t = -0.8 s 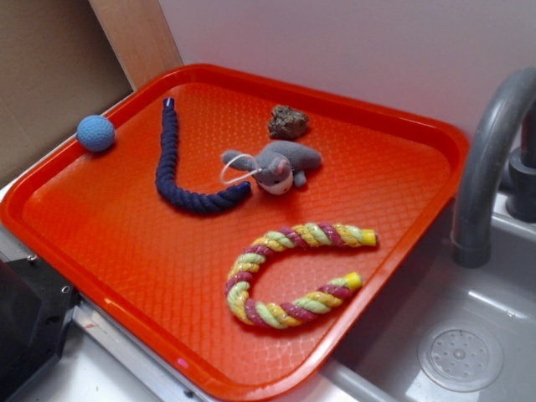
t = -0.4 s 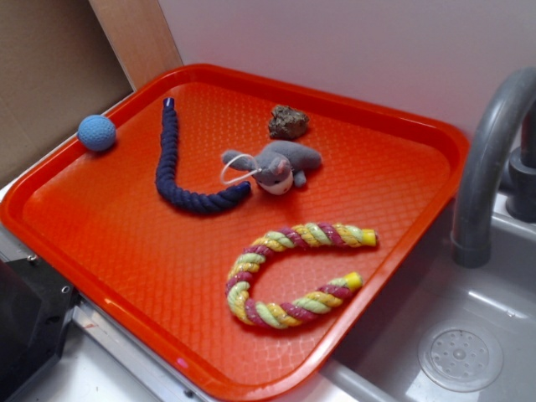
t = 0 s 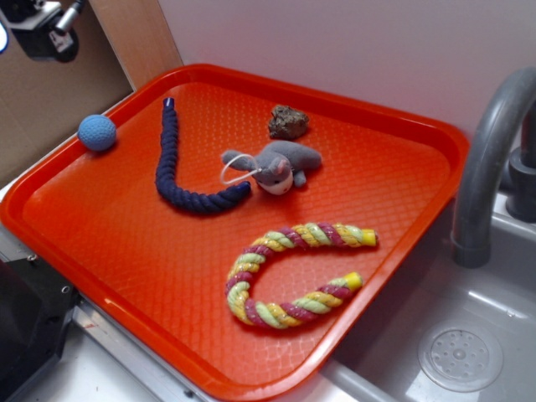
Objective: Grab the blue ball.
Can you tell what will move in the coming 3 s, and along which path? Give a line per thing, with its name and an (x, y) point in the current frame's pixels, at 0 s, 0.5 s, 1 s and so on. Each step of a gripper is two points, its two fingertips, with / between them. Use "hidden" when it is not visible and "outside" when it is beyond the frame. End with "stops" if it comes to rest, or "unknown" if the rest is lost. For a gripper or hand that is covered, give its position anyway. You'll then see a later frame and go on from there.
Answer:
robot's right gripper: (7, 42)/(65, 45) (49, 96)/(108, 75) (73, 120)/(126, 105) (73, 124)/(122, 114) (89, 125)/(126, 119) (91, 127)/(124, 122) (57, 88)/(93, 82)

